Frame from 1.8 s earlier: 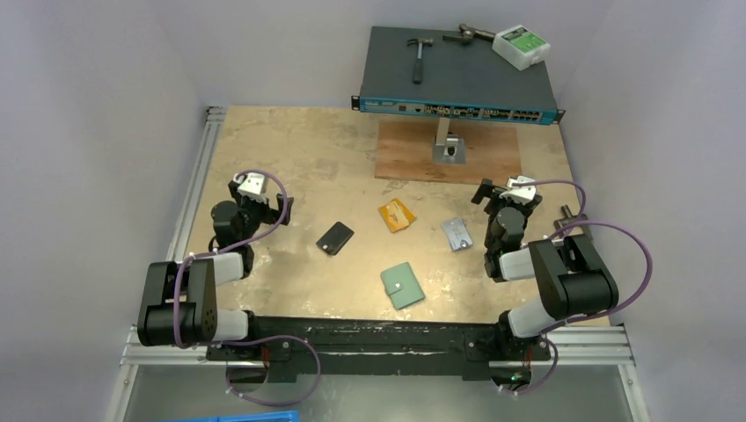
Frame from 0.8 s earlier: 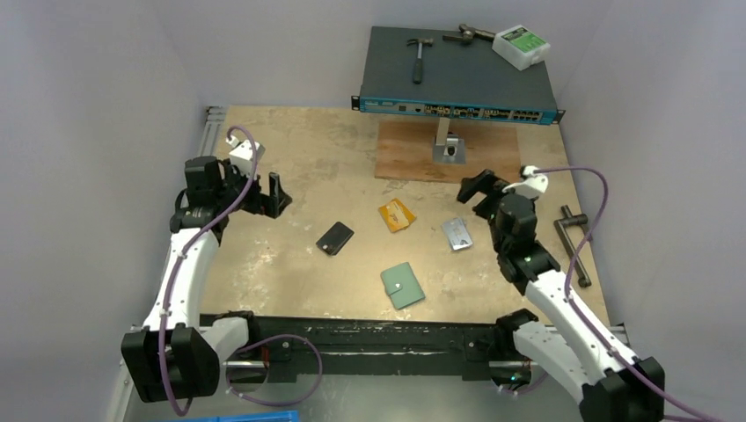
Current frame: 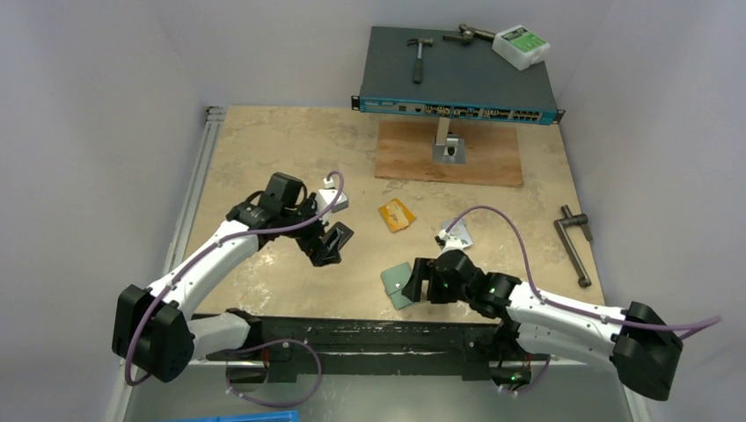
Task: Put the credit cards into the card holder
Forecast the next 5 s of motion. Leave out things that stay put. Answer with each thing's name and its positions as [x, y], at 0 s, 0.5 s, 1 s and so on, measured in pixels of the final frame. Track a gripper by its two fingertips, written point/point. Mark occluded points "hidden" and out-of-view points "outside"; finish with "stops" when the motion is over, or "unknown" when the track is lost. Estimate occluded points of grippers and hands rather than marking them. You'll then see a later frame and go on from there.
green card holder: [402, 286] [393, 282] [394, 274] [373, 269] [360, 267] [353, 267] [355, 255] [364, 233] [366, 215] [355, 206] [345, 239]
robot's left gripper: [325, 234]/[341, 260] [343, 236]/[356, 263] [349, 237]/[364, 262] [348, 219]/[353, 247] [347, 225]/[342, 258] [351, 243]/[344, 269] [349, 250]/[349, 253] [356, 221]/[357, 222] [357, 206]/[357, 206] [352, 213]/[355, 222] [344, 217]/[344, 237]
robot's right gripper: [403, 291]/[427, 292] [406, 291]/[409, 291] [408, 281]/[409, 281] [388, 269]/[389, 269] [370, 272]/[371, 271] [365, 265]/[366, 263] [369, 255]/[371, 253] [388, 224]/[412, 208] [382, 227]/[388, 222] [383, 209]/[384, 208] [372, 245]/[373, 244]

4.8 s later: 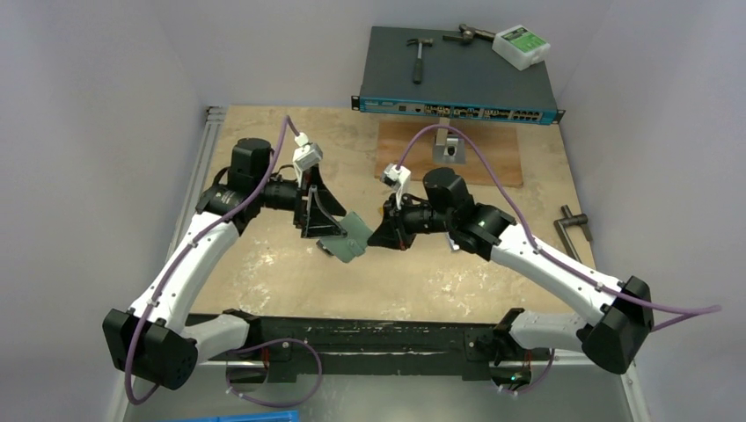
green card holder: [346, 237] [342, 244] [337, 249] [333, 241] [330, 234] [331, 233] [332, 230] [333, 224] [333, 218] [333, 224] [333, 227]
robot's left gripper: [346, 213]/[347, 231] [336, 215]/[340, 235] [340, 225]/[338, 238] [337, 232]/[337, 233] [328, 218]/[329, 218] [328, 215]/[330, 215] [328, 214]/[330, 213] [329, 208]/[330, 208] [328, 205]/[330, 205] [329, 211]/[331, 210] [329, 212]/[330, 212]
robot's right gripper: [370, 239]/[370, 238] [370, 243]/[371, 242] [358, 247]/[358, 245] [353, 238]/[356, 230] [345, 246]/[365, 228] [336, 237]/[358, 224] [329, 233]/[347, 222] [340, 223]/[353, 217] [342, 214]/[351, 210] [350, 201]/[352, 200] [373, 197]/[392, 194]

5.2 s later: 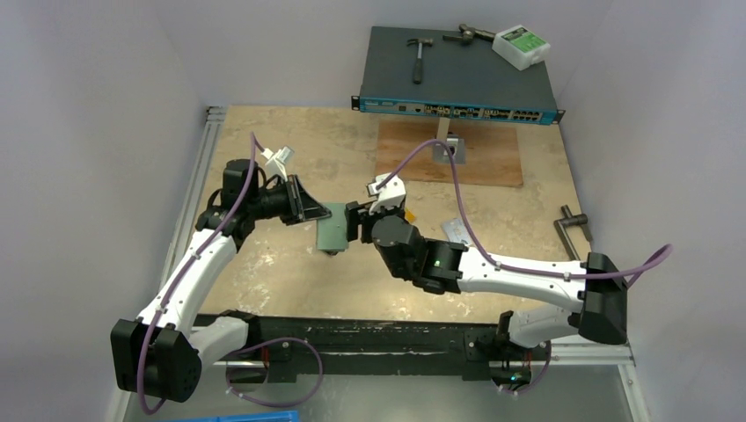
green card holder: [333, 227] [333, 227] [333, 227] [366, 250] [393, 275] [364, 280] [365, 284] [375, 287] [380, 291] [385, 294] [388, 295]
robot's left gripper: [329, 213]/[330, 212] [329, 213]/[330, 212] [329, 213]/[330, 213] [327, 214]/[334, 212] [327, 223]/[346, 229] [335, 219]/[350, 236] [338, 234]/[349, 256] [346, 254]/[355, 276] [360, 237]/[372, 257] [353, 245]/[366, 265] [364, 252]/[374, 276]
robot's right gripper: [347, 209]/[375, 201] [334, 228]/[348, 223] [352, 223]/[362, 220] [363, 225]/[365, 225] [387, 262]/[388, 261] [362, 254]/[363, 254] [402, 280]/[403, 280] [404, 276]/[406, 276] [392, 269]/[393, 269] [399, 277]/[400, 277] [417, 284]/[418, 284]

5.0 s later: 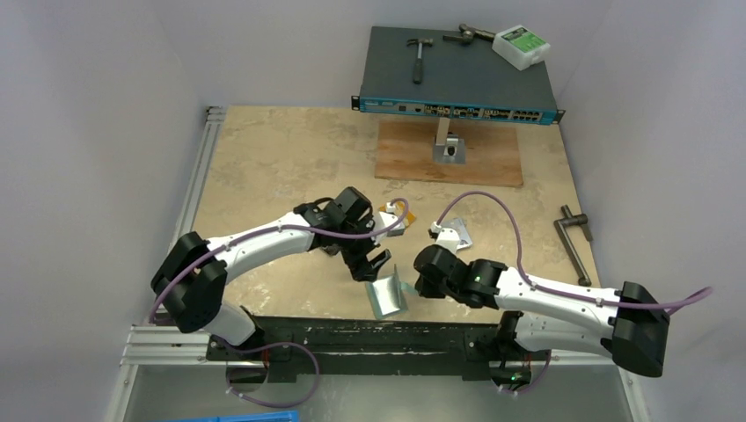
robot's left gripper: [366, 254]/[375, 279] [364, 261]/[375, 284] [362, 257]/[374, 279] [361, 263]/[373, 281] [359, 264]/[370, 277] [359, 261]/[370, 273] [363, 260]/[374, 272] [389, 272]/[401, 284] [400, 278]/[413, 289] [392, 267]/[409, 280] [384, 255]/[401, 266]
robot's right gripper: [418, 285]/[419, 285] [430, 295]/[431, 295] [433, 299]/[435, 300] [429, 299]/[430, 299] [424, 298]/[434, 299] [413, 278]/[435, 280] [396, 260]/[409, 260] [407, 277]/[411, 277] [387, 302]/[392, 300] [403, 304]/[406, 302] [403, 301]/[406, 301]

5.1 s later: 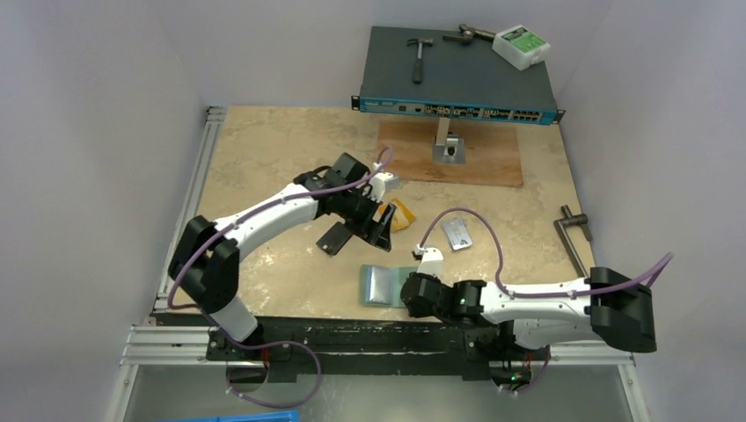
green card holder: [389, 287] [385, 280] [385, 279] [385, 277] [386, 273] stops
robot's left gripper: [373, 239]/[390, 250] [349, 263]/[366, 268] [355, 269]/[363, 272] [357, 273]/[362, 275] [366, 265]/[367, 266] stops
robot's right gripper: [406, 301]/[407, 300] [400, 291]/[401, 291] [401, 292]/[402, 292] [401, 292]/[402, 292] [393, 290]/[405, 292] [388, 275]/[414, 278] [372, 266]/[400, 267] [366, 264]/[394, 263] [370, 266]/[393, 265] [376, 266]/[400, 265] [392, 271]/[417, 268]

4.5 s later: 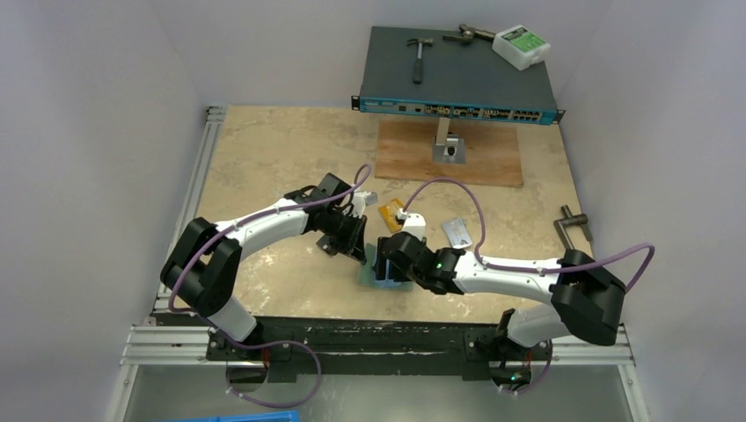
robot's left gripper: [365, 261]/[366, 261] [365, 261]/[366, 261] [365, 260]/[366, 260] [361, 258]/[365, 259] [358, 260]/[367, 261] [360, 261]/[364, 262] [351, 259]/[364, 263] [337, 239]/[349, 244] [311, 219]/[320, 227] [317, 216]/[321, 231] [322, 224]/[318, 247]
robot's right gripper: [377, 266]/[401, 265] [392, 270]/[417, 267] [380, 273]/[397, 269] [365, 275]/[373, 273] [363, 275]/[368, 273] [379, 268]/[389, 267] [379, 259]/[392, 258] [362, 239]/[373, 239] [346, 237]/[364, 236] [340, 231]/[363, 228] [339, 227]/[361, 224]

